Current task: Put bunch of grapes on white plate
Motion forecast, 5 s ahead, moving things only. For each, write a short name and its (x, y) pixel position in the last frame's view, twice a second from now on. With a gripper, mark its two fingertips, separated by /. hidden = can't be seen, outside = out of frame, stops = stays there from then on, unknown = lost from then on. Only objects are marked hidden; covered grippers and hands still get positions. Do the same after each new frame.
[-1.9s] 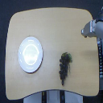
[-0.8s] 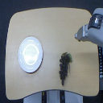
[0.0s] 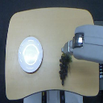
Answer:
bunch of dark grapes: (65, 67) (65, 67) (65, 67) (65, 67) (65, 67) (65, 67) (65, 66) (65, 66) (65, 65) (65, 62) (64, 53)
robot gripper: (66, 54)/(79, 55) (62, 59)/(75, 59) (62, 56)/(74, 57) (59, 56)/(70, 56) (57, 60)/(69, 60) (58, 62)/(69, 62) (60, 62)/(69, 62) (62, 62)/(69, 62) (63, 62)/(68, 62) (64, 59)/(68, 59) (63, 51)/(67, 51)

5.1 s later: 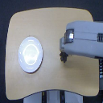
bunch of dark grapes: (64, 51) (59, 47) (45, 41) (33, 42) (28, 47) (28, 48) (28, 48) (28, 47) (29, 46) stops
robot gripper: (63, 49)/(66, 50) (57, 44)/(61, 44) (43, 38)/(47, 38) (30, 40)/(34, 40) (25, 45)/(29, 45) (26, 46)/(29, 45) (26, 46)/(30, 46) (24, 46)/(31, 46) (22, 47)/(32, 46) (22, 45)/(34, 45) (24, 39)/(37, 39)

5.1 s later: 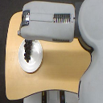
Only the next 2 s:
robot gripper: (24, 38)/(38, 38) (28, 31)/(44, 32) (42, 29)/(58, 31) (58, 29)/(74, 31) (70, 29)/(86, 30)

